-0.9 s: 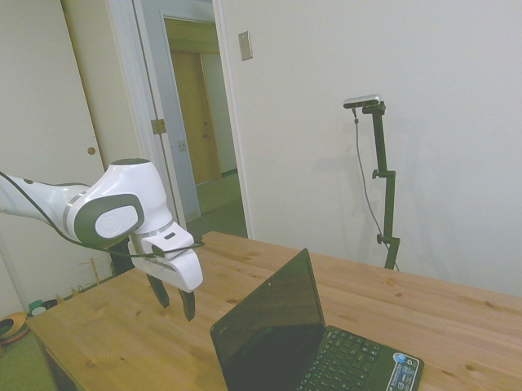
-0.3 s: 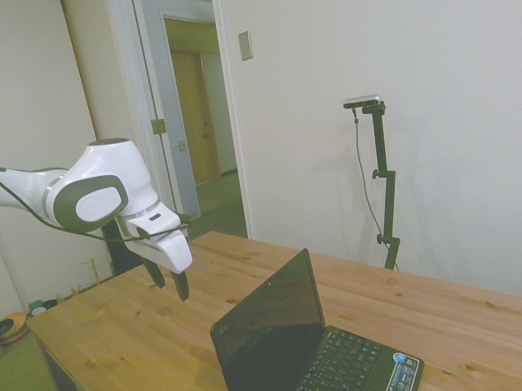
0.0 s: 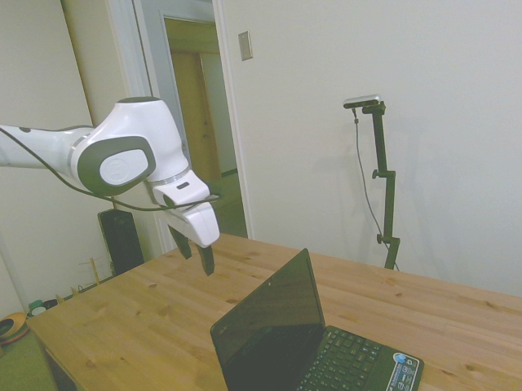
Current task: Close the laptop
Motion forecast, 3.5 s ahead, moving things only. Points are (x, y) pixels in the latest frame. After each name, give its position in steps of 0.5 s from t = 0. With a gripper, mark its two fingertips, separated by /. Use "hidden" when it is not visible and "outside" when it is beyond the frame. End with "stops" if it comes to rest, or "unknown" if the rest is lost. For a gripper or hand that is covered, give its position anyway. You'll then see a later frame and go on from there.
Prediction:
black laptop: (312, 349) (312, 349) (312, 349) (312, 349) (315, 349) (331, 356) (346, 368) (349, 375)
gripper: (208, 270)/(189, 255) (230, 296)/(211, 275) (237, 283)/(219, 265) (243, 274)/(235, 266) (259, 289)/(258, 287) (306, 300)/(306, 300) (341, 310)/(341, 310) (359, 334)/(359, 334)

